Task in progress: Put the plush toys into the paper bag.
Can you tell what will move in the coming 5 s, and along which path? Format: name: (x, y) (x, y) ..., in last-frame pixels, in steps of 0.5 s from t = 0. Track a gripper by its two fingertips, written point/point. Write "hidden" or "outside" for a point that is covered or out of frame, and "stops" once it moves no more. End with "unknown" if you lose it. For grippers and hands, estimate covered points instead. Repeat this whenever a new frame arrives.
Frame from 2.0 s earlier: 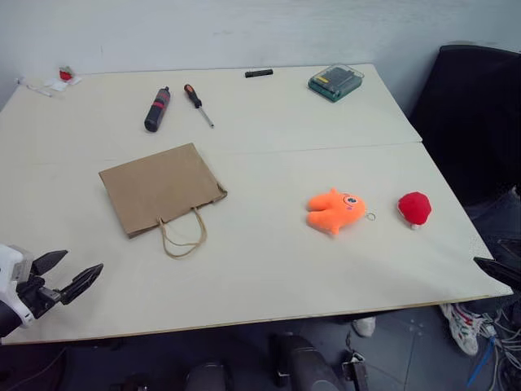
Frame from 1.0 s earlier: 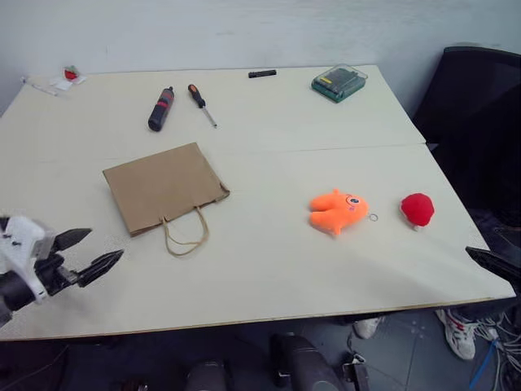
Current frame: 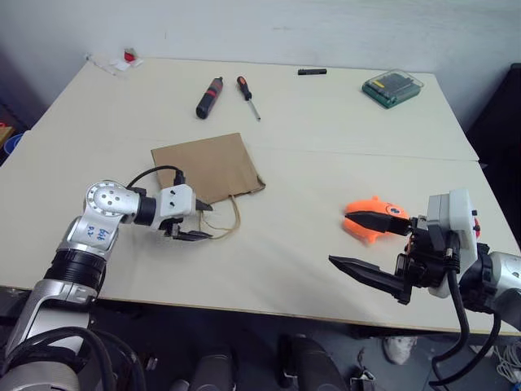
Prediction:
brown paper bag: (207, 172) (213, 172) (236, 199) (241, 208) (237, 192) (239, 202) (239, 209) (238, 209) (236, 206) (232, 203) (225, 201)
orange plush toy: (375, 218) (379, 219) (377, 217) (374, 216) (376, 217) (374, 215) (373, 216) (364, 210) (353, 199) (307, 203) (259, 204)
left gripper: (213, 209)/(213, 236) (230, 206)/(232, 209) (274, 182)/(276, 186) (269, 164)/(271, 168) (230, 104)/(231, 108) (251, 148)/(252, 152) (251, 163)/(252, 166) (248, 161)/(249, 164) (242, 155)/(244, 159) (243, 152)/(244, 155) (249, 147)/(250, 151)
right gripper: (328, 257)/(344, 215) (330, 264)/(347, 226) (281, 213)/(283, 210) (254, 225)/(256, 222) (257, 226)/(260, 222) (279, 223)/(282, 220) (366, 215)/(396, 216) (370, 209)/(395, 212) (350, 197)/(360, 195) (301, 202)/(306, 199) (256, 203)/(261, 198)

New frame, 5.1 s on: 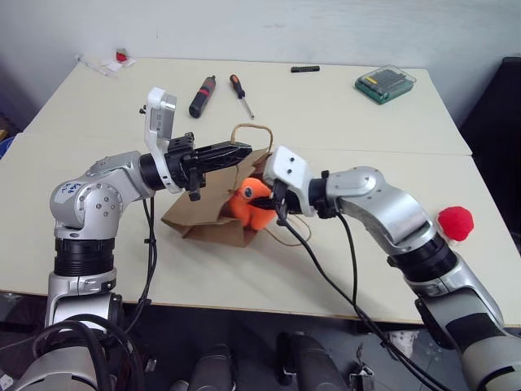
brown paper bag: (224, 200) (218, 194) (221, 190) (224, 188) (228, 190) (231, 192) (229, 193) stops
orange plush toy: (250, 204) (231, 203) (231, 197) (238, 194) (244, 195) (251, 196) (248, 202) (247, 205) (242, 205) (244, 203) (247, 200)
red plush toy: (455, 224) (452, 222) (452, 222) (451, 221) (448, 218) (445, 215) (377, 208) (293, 200) (219, 191) (226, 197) (233, 203)
left gripper: (251, 147)/(252, 150) (249, 140)/(251, 143) (244, 131)/(246, 135) (243, 128)/(244, 131) (243, 126)/(244, 129) (243, 125)/(244, 128) (245, 130)/(247, 133) (254, 133)/(255, 136) (260, 134)/(261, 138) (257, 136)/(258, 140) (253, 138)/(255, 141)
right gripper: (247, 203)/(252, 198) (227, 201)/(236, 191) (222, 195)/(241, 175) (270, 198)/(295, 176) (349, 208)/(374, 192) (428, 218)/(454, 209) (365, 212)/(385, 202) (284, 206)/(298, 193) (212, 197)/(223, 184) (242, 202)/(249, 193) (271, 206)/(276, 201)

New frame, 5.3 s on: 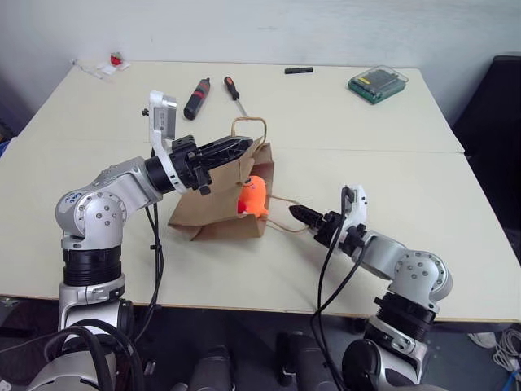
brown paper bag: (225, 195) (253, 182) (270, 176) (293, 194) (320, 212) (327, 211) (331, 210) (332, 209) (323, 203) (326, 201) (328, 201)
orange plush toy: (248, 199) (269, 178) (278, 167) (296, 186) (333, 209) (339, 210) (339, 210) (338, 209) (330, 203) (331, 204) (337, 203)
red plush toy: (238, 206) (250, 192) (267, 182) hidden (311, 223) (322, 226) (323, 227) (322, 226) (312, 218) (313, 216) (318, 213)
left gripper: (252, 139)/(253, 143) (244, 115)/(246, 118) (258, 114)/(260, 117) (256, 114)/(259, 118) (250, 118)/(259, 126) (256, 158)/(266, 179) (268, 185)/(276, 216) (278, 204)/(284, 239) (284, 210)/(291, 248) (297, 205)/(306, 241) (295, 214)/(299, 224)
right gripper: (288, 209)/(291, 206) (328, 150)/(331, 148) (326, 128)/(331, 125) (327, 110)/(335, 104) (323, 170)/(344, 149) (336, 200)/(354, 164) (359, 240)/(370, 194) (360, 263)/(368, 231) (325, 246)/(330, 238) (305, 240)/(309, 237) (299, 236)/(302, 232)

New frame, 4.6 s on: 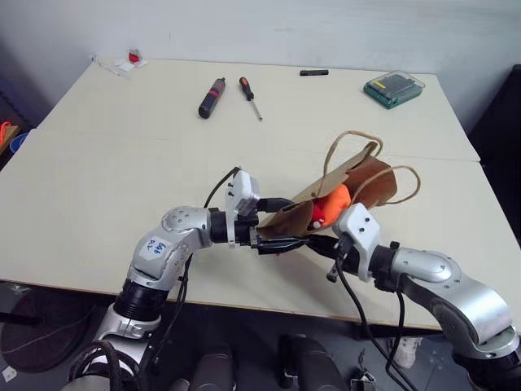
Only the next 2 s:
brown paper bag: (328, 201) (328, 200) (331, 213) (337, 222) (335, 227)
left gripper: (300, 204)/(309, 239) (294, 216)/(296, 220) (287, 212)/(288, 219) (280, 210)/(280, 222) (240, 209)/(238, 232)
right gripper: (303, 240)/(306, 237) (298, 235)/(301, 231) (344, 255)/(354, 238) (394, 279)/(415, 246) (436, 291)/(457, 248)

